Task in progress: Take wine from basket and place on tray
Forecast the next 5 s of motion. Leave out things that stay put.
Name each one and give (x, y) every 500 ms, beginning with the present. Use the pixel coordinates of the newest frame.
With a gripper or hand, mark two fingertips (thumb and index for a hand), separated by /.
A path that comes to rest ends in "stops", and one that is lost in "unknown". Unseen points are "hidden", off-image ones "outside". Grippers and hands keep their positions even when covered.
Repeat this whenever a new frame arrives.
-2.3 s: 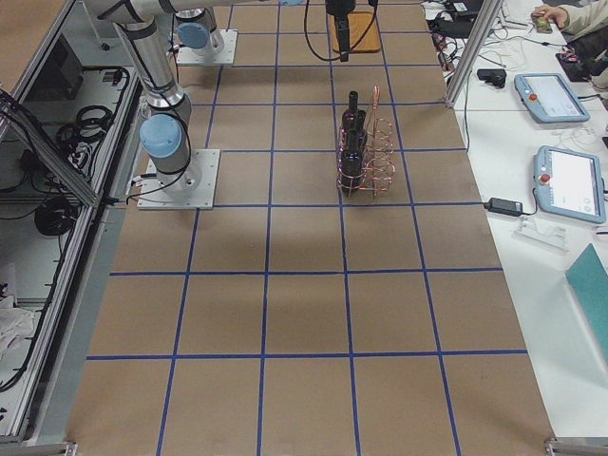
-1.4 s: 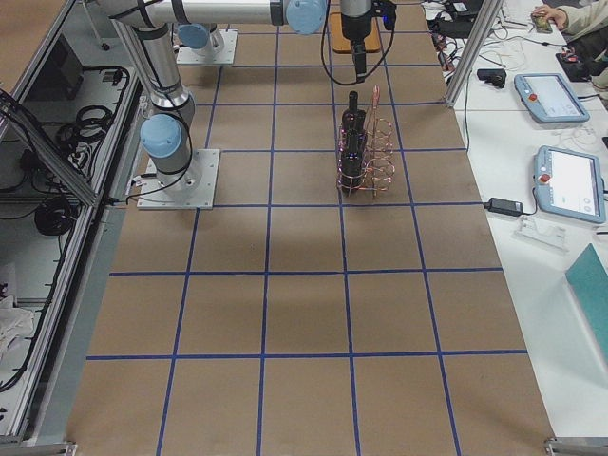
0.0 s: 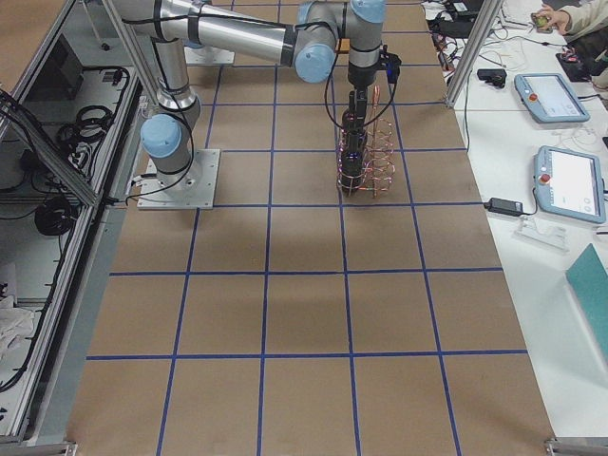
dark wine bottle: (352, 138) (352, 138) (352, 138) (352, 138) (351, 126) (347, 106) (328, 87) (325, 69) (324, 64) (325, 70) (326, 76)
human hand: (539, 14)/(541, 28) (535, 13)/(540, 26) (535, 12)/(537, 21) (535, 10)/(534, 16) (534, 9)/(533, 14) (534, 9)/(532, 14) (536, 9)/(535, 14) (549, 13)/(548, 18) (552, 13)/(551, 19) (546, 12)/(545, 18) (540, 11)/(539, 17)
robot's right gripper: (359, 101)/(359, 121) (362, 107)/(363, 124) (363, 110)/(363, 126) (362, 115)/(363, 124) (365, 105)/(365, 112) (351, 65)/(352, 72) (334, 46)/(334, 53) (326, 31)/(325, 37) (332, 27)/(330, 33) (332, 35)/(330, 41) (330, 40)/(328, 46)

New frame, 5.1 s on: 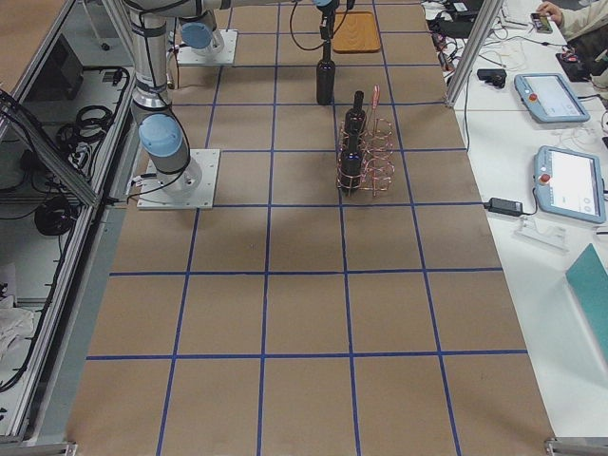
dark wine bottle: (326, 78) (326, 78) (326, 78) (326, 78) (326, 78) (326, 78) (325, 78) (324, 77) (330, 66) (342, 46) (351, 29)
robot's left gripper: outside outside outside outside outside (322, 23)/(327, 35) (326, 39)/(330, 51) (326, 48)/(328, 57) (325, 51)/(326, 56) (339, 23)/(340, 27) outside
robot's right gripper: (330, 39)/(328, 47) (333, 29)/(329, 44) (342, 25)/(341, 42) (343, 37)/(346, 54) (342, 46)/(344, 64) (329, 58)/(330, 76) stops

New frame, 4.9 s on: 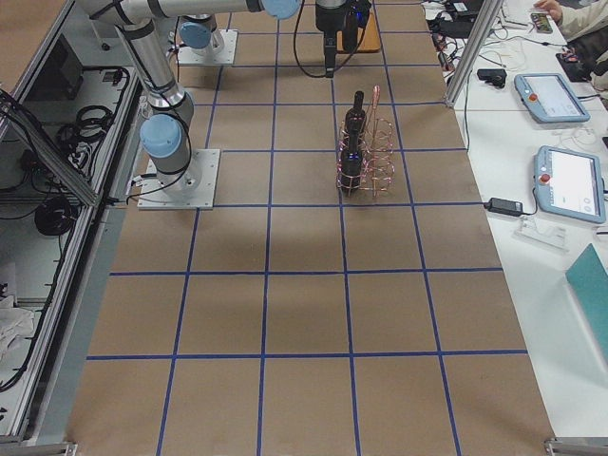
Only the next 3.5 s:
dark wine bottle: (350, 31) (353, 24) (356, 16) stops
robot's left gripper: outside/(349, 3) outside outside outside outside outside outside outside

